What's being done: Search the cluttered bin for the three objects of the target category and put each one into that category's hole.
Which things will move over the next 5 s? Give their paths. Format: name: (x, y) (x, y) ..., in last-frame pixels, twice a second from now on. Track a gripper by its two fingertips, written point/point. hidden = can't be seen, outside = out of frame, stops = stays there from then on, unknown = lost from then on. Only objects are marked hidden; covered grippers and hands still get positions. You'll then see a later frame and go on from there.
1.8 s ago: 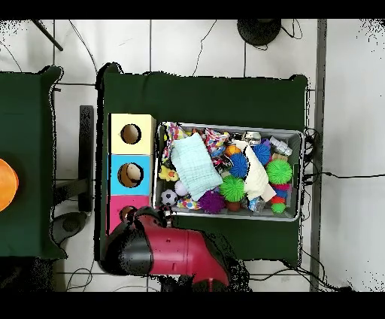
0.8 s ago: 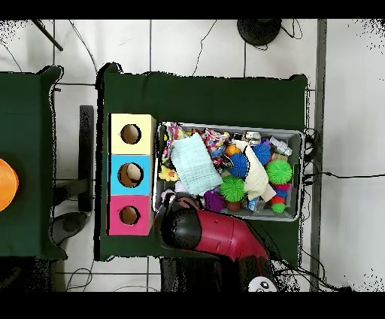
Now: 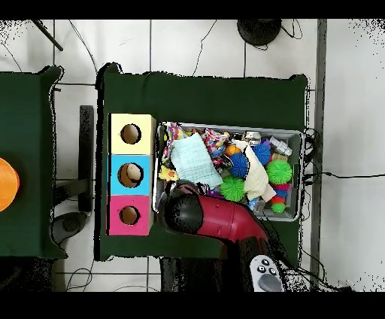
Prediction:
gripper: (183, 182)/(195, 182) (188, 172)/(201, 173) (195, 153)/(207, 154) (206, 148)/(219, 149) (212, 152)/(225, 154) (214, 145)/(226, 147) (214, 155)/(225, 157) (215, 158)/(226, 160) (215, 159)/(226, 162) (219, 158)/(230, 160) (217, 155)/(228, 158)

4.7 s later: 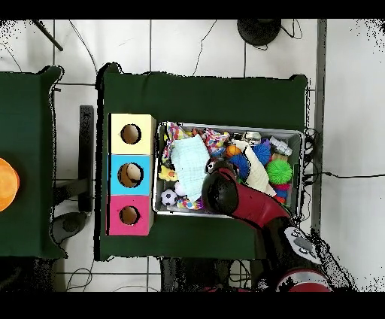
gripper: (218, 157)/(229, 160) (218, 154)/(229, 156) (219, 151)/(230, 154) (219, 151)/(230, 154) (217, 152)/(229, 154) (215, 154)/(226, 156) (214, 154)/(225, 157) (215, 150)/(226, 153) (218, 142)/(229, 145) (219, 145)/(230, 148) (218, 152)/(229, 155)

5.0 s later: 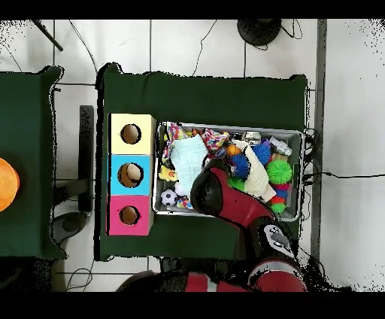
gripper: (218, 152)/(229, 155) (214, 162)/(225, 165) (215, 159)/(226, 162) (221, 155)/(231, 159) (222, 152)/(232, 156) (221, 147)/(232, 151) (220, 147)/(230, 151) (213, 145)/(224, 149) (219, 143)/(229, 148) (223, 144)/(233, 149) (230, 143)/(240, 148)

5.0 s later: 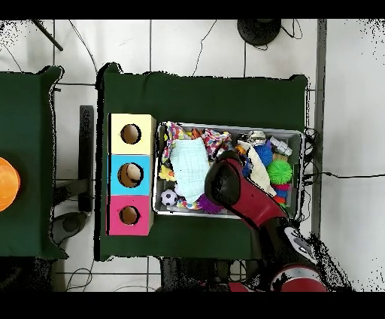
silver metal pipe fitting: hidden hidden hidden (226, 153) (226, 152) (225, 152) (225, 152) (222, 153) (204, 165) (199, 173) (203, 170)
gripper: (229, 143)/(240, 148) (239, 142)/(249, 148) (237, 144)/(247, 149) (230, 145)/(239, 151) (227, 145)/(237, 151) (226, 145)/(236, 151) (229, 148)/(232, 149) (224, 149)/(226, 150) (208, 162)/(210, 163) (201, 172)/(204, 173) (214, 166)/(217, 168)

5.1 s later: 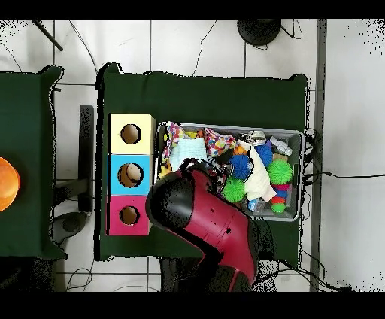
silver metal pipe fitting: (205, 169) (187, 166) (158, 165) (140, 166) (136, 168) (131, 172) (131, 172) stops
gripper: (214, 163)/(217, 165) (190, 158)/(193, 159) (160, 161)/(162, 163) (142, 163)/(144, 165) (138, 166)/(140, 168) (132, 169)/(134, 171) (132, 170)/(136, 172) (128, 169)/(139, 175) (119, 178)/(131, 186) (158, 152)/(170, 162) (221, 145)/(231, 156)

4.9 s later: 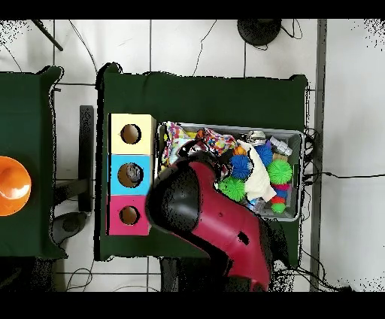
orange bowl: (10, 186) (10, 187) (5, 192) (2, 193) hidden hidden hidden hidden hidden hidden hidden
gripper: (230, 151)/(240, 162) (231, 150)/(242, 158) (226, 150)/(237, 157) (222, 152)/(234, 157) (210, 147)/(222, 151) (192, 149)/(205, 152) (176, 148)/(188, 148) (191, 152)/(203, 152) (205, 156)/(217, 157) (202, 156)/(213, 158) (198, 159)/(201, 160)

